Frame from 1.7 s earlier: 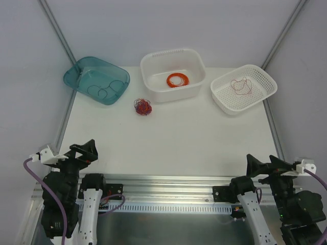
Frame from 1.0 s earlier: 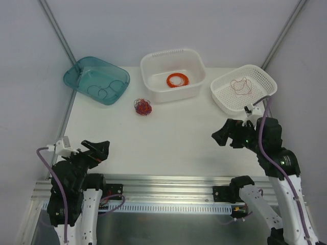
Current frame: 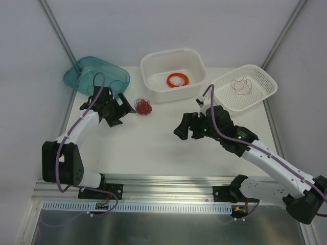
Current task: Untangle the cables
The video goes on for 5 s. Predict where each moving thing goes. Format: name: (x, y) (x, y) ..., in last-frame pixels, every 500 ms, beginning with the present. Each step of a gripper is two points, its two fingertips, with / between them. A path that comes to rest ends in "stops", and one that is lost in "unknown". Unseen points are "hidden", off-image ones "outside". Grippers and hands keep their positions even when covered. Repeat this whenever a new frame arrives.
tangled bundle of red-orange cables: (143, 107) (143, 107) (145, 111) (155, 135) (155, 154) (153, 157) (151, 155) (141, 143) (128, 136) (123, 137) (127, 139)
thin red cable: (143, 107) (143, 107) (146, 110) (155, 135) (156, 154) (153, 156) (152, 154) (159, 140) (202, 127) (224, 119) (221, 92)
thin dark purple cable: (143, 106) (143, 107) (145, 111) (155, 135) (155, 154) (153, 157) (151, 155) (141, 143) (128, 136) (123, 137) (127, 139)
thin dark purple cable: (143, 107) (143, 107) (145, 111) (155, 135) (155, 154) (153, 157) (151, 155) (141, 143) (128, 136) (123, 137) (127, 139)
thin dark purple cable: (143, 107) (143, 107) (145, 111) (155, 135) (155, 154) (153, 157) (151, 155) (141, 143) (128, 136) (123, 137) (127, 139)
robot's left gripper: (122, 122)/(135, 112) (132, 113)/(145, 105) (144, 115)/(146, 114) (153, 140)/(154, 140) (149, 163)/(153, 163) (145, 160)/(153, 158) (144, 159)/(150, 157) (134, 149)/(135, 149) (123, 132)/(123, 132) (118, 139)/(121, 138) (129, 139)/(133, 138)
robot's right gripper: (175, 131)/(189, 128) (188, 138)/(203, 135) (195, 143)/(211, 141) (186, 144)/(201, 141) (175, 151)/(186, 148) (160, 155)/(168, 149) (157, 150)/(160, 149) (183, 132)/(183, 132) (236, 109)/(236, 109) (241, 112)/(241, 112) (237, 85)/(237, 85)

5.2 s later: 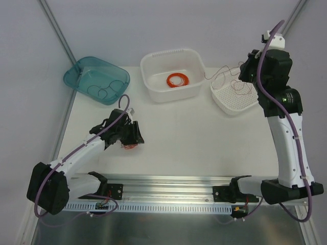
tangled bundle of red-orange cables: (129, 140) (130, 141) (130, 141) (130, 141) (133, 141) (140, 142) (147, 142) stops
thin red cable: (226, 76) (238, 68) (236, 73) (236, 87) (236, 93) (237, 93) (238, 92) (238, 92) (238, 92) (238, 92) hidden
thin dark purple cable: (129, 140) (131, 140) (131, 140) (131, 140) (134, 141) (141, 141) (148, 142) (148, 143) (149, 143) (152, 132) (168, 117)
thin dark purple cable: (129, 140) (130, 141) (130, 141) (130, 141) (133, 141) (140, 142) (147, 142) stops
thin dark purple cable: (129, 140) (130, 141) (130, 141) (130, 141) (133, 141) (140, 142) (147, 142) stops
robot's left gripper: (138, 142)/(143, 141) (136, 138)/(151, 137) (131, 139)/(147, 136) (126, 141)/(142, 137) (113, 143)/(128, 135) (123, 141)/(132, 136) (140, 138)/(147, 135) (141, 141)/(147, 138) stops
robot's right gripper: (243, 66)/(243, 66) (258, 44)/(258, 44) (259, 58)/(259, 58) (248, 81)/(252, 83) (239, 80)/(256, 87) (181, 122)/(196, 122) (162, 129)/(171, 131) (155, 138)/(159, 139) (156, 141)/(156, 141) (161, 117)/(161, 117) (194, 91)/(194, 91)

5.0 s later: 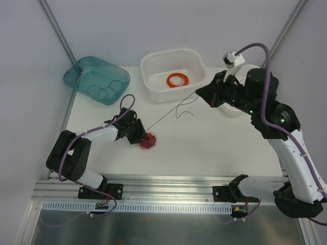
tangled bundle of red-orange cables: (147, 141) (148, 140) (138, 132) (129, 133) (129, 133) (129, 133) (129, 133) (129, 133) (131, 131) (149, 123) (161, 120)
thin dark purple cable: (170, 115) (185, 112) (204, 106) (157, 133) (155, 132) (154, 132) (154, 132) (154, 132) (155, 131) (160, 114) (163, 106)
thin dark purple cable: (147, 141) (148, 140) (138, 132) (129, 133) (129, 133) (129, 133) (129, 133) (129, 133) (131, 132) (148, 124) (159, 123)
thin dark purple cable: (147, 141) (148, 140) (138, 132) (129, 133) (129, 133) (129, 133) (129, 133) (129, 133) (131, 132) (149, 124) (160, 122)
robot's left gripper: (141, 141)/(148, 138) (141, 141)/(148, 138) (128, 134)/(139, 129) (115, 132)/(129, 127) (123, 125)/(137, 124) (134, 118)/(146, 120) (137, 113)/(146, 115) (142, 115)/(144, 115) (139, 121)/(139, 121) (150, 100)/(150, 99) (159, 84)/(159, 84)
robot's right gripper: (197, 90)/(197, 90) (225, 89)/(225, 89) (253, 82)/(253, 82) (271, 76)/(271, 76) (185, 125)/(197, 122) (175, 132)/(189, 128) (173, 135)/(187, 131) (172, 137)/(186, 132) (160, 141)/(173, 136) (158, 137)/(170, 133) (163, 131)/(177, 128)

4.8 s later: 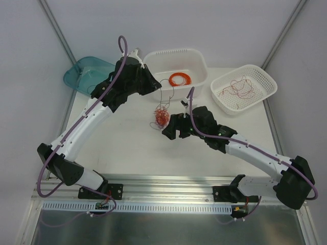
tangled bundle of red-orange cables: (161, 117) (159, 127) (158, 130) (159, 128) (165, 126) (184, 127) (211, 119) (205, 137) (200, 145) stops
thin dark purple cable: (163, 103) (161, 113) (160, 116) (159, 115) (158, 113) (149, 108) (110, 111) (111, 107) (119, 82) (111, 62) (103, 64)
thin dark purple cable: (160, 119) (156, 129) (155, 132) (156, 130) (162, 128) (181, 130) (209, 121) (202, 139) (197, 147) stops
thin dark purple cable: (161, 118) (158, 128) (157, 132) (158, 129) (164, 127) (183, 129) (211, 120) (204, 139) (198, 147) stops
robot's left gripper: (160, 85)/(160, 85) (158, 95)/(158, 94) (156, 104)/(156, 103) (154, 103)/(154, 103) (149, 102)/(149, 102) (116, 91)/(116, 91) (94, 91)/(95, 91) (105, 86)/(105, 86) (103, 52)/(104, 52) (99, 28)/(100, 27) (88, 36)/(88, 36)
robot's right gripper: (163, 132)/(175, 128) (169, 129)/(183, 128) (161, 132)/(173, 131) (156, 136)/(163, 136) (164, 133)/(164, 133) (192, 132)/(192, 132) (222, 122)/(222, 122) (208, 136)/(208, 136) (194, 138)/(208, 140) (193, 136)/(208, 137) (195, 136)/(210, 136)

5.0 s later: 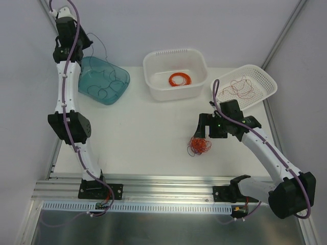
tangled bundle of red-orange cables: (199, 145) (199, 145) (198, 145) (190, 143) (176, 139) (175, 139) (176, 138) (175, 128) (173, 121) (174, 120) (191, 122)
thin dark purple cable: (102, 65) (99, 82) (97, 82) stops
thin dark purple cable: (196, 147) (196, 147) (195, 147) (188, 146) (174, 142) (173, 141) (173, 140) (172, 131) (169, 124) (166, 123) (156, 120)
thin dark purple cable: (198, 147) (198, 147) (196, 147) (189, 145) (176, 142) (175, 142) (175, 140) (174, 131) (172, 124) (172, 123) (188, 124)
robot's left gripper: (88, 38)/(88, 38) (88, 71)/(103, 64) (109, 87)/(125, 81) (132, 124)/(147, 121) (148, 133)/(163, 134) (147, 137)/(162, 135) (143, 141)/(158, 140) (148, 138)/(161, 138) (157, 134)/(167, 139) (163, 133)/(163, 133) (128, 122)/(129, 122)
robot's right gripper: (195, 136)/(210, 136) (195, 136)/(211, 136) (196, 134)/(211, 134) (181, 146)/(190, 145) (177, 129)/(187, 127) (171, 143)/(179, 139) (174, 141)/(174, 141) (173, 126)/(173, 126) (171, 122)/(171, 122) (170, 121)/(170, 121) (194, 120)/(194, 120)

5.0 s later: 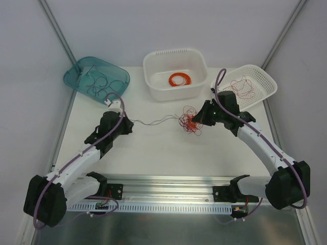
tangled bundle of red-orange cables: (190, 121) (210, 137) (206, 140) (198, 140) (192, 140) (187, 134) (181, 125) (179, 122) (179, 122) (186, 128) (192, 133)
thin dark purple cable: (160, 121) (101, 103) (95, 88) (98, 75) (102, 81) (104, 83) stops
thin dark purple cable: (187, 122) (205, 144) (202, 149) (194, 151) (188, 151) (182, 145) (175, 136) (174, 132) (172, 131) (146, 111) (120, 91)
robot's left gripper: (132, 123)/(133, 123) (95, 92)/(96, 91) (90, 70)/(91, 69) (88, 45)/(89, 44) (86, 65)/(98, 60) (105, 83)/(120, 78) (147, 129)/(159, 133) (159, 131)/(168, 137) (165, 135)/(165, 135) (127, 115)/(128, 115) (89, 86)/(90, 86)
robot's right gripper: (192, 120)/(192, 120) (210, 130)/(210, 130) (210, 135)/(210, 135) (198, 136)/(198, 136) (191, 137)/(191, 137) (188, 131)/(188, 131) (182, 121)/(182, 121) (179, 117)/(179, 117) (181, 118)/(181, 118) (193, 131)/(193, 131) (203, 139)/(203, 139)

